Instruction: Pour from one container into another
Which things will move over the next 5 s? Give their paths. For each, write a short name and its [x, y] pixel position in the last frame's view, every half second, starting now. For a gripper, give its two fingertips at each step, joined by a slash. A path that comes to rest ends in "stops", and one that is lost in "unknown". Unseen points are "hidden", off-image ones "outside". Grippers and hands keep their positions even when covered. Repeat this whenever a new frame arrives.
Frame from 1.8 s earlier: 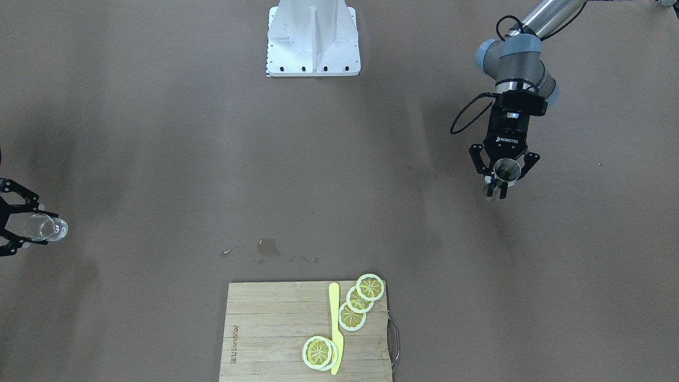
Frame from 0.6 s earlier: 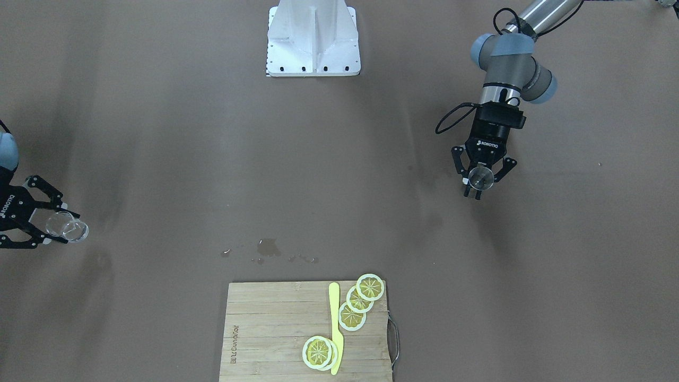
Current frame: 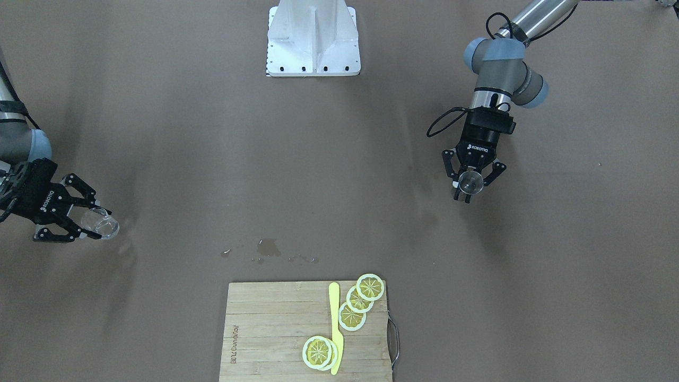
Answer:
small clear glass cup: [100, 224] [113, 221] stops
steel jigger: [468, 187] [465, 190] [466, 192] [468, 193] [471, 193] [473, 193] [477, 194] [480, 195] stops
robot's left gripper: [466, 203]/[457, 201] [464, 207]/[455, 204] [465, 208]/[456, 206] [465, 209]/[457, 206] [468, 208]/[459, 206] [470, 209]/[461, 206] [474, 209]/[465, 207] [480, 207]/[470, 204] [485, 206]/[470, 202] [487, 206]/[468, 201] [497, 204]/[463, 195]
robot's right gripper: [109, 216]/[101, 236] [122, 212]/[114, 232] [123, 211]/[115, 230] [121, 209]/[113, 229] [104, 188]/[86, 224] [38, 168]/[10, 203] outside outside outside outside outside

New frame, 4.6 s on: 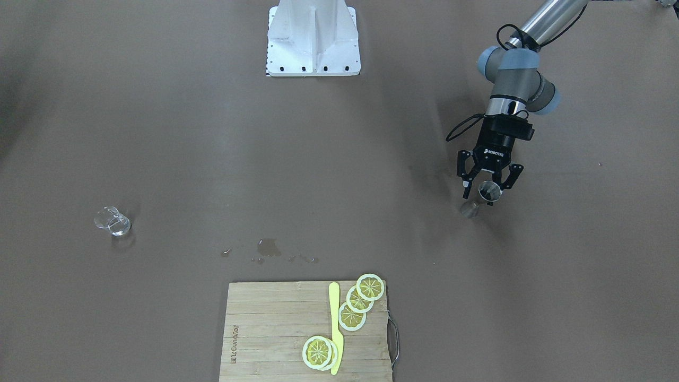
robot's left gripper: [487, 205]/[467, 200] [499, 203]/[463, 193] [520, 191]/[483, 181] [513, 163]/[478, 151] [511, 132]/[473, 118] [511, 134]/[466, 120] [508, 166]/[457, 152] [558, 176]/[502, 165] [648, 170]/[596, 159] outside/[665, 140] outside

